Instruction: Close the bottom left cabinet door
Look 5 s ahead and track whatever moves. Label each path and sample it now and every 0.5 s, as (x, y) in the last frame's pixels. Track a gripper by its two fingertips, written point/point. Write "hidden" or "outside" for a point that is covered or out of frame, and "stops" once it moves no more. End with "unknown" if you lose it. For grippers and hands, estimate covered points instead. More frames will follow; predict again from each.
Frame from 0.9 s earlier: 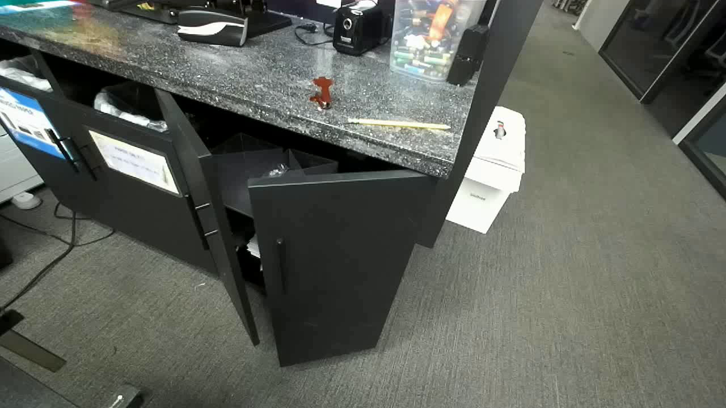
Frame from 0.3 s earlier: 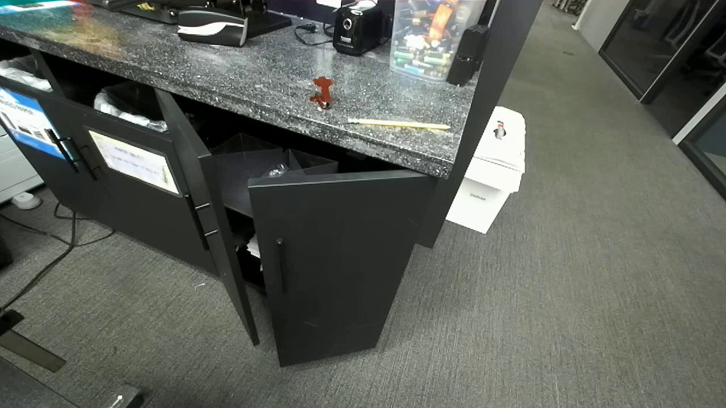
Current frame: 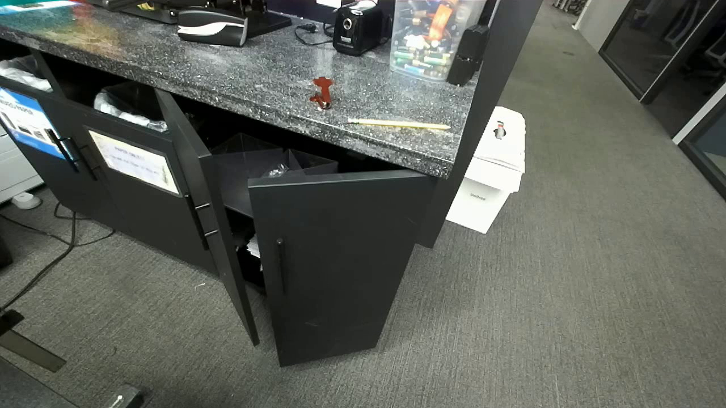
black cabinet door with bar handle: (211, 216) (211, 216) (211, 216) (211, 216) (211, 216) (211, 216) (211, 216) (212, 216) (220, 211) (230, 205) (238, 200)
gripper: outside outside outside outside (45, 147)/(26, 105) (167, 209)/(146, 177) (191, 221)/(172, 198) (199, 229)/(182, 209) (220, 225)/(211, 214) (246, 203)/(243, 200) (268, 186)/(264, 183)

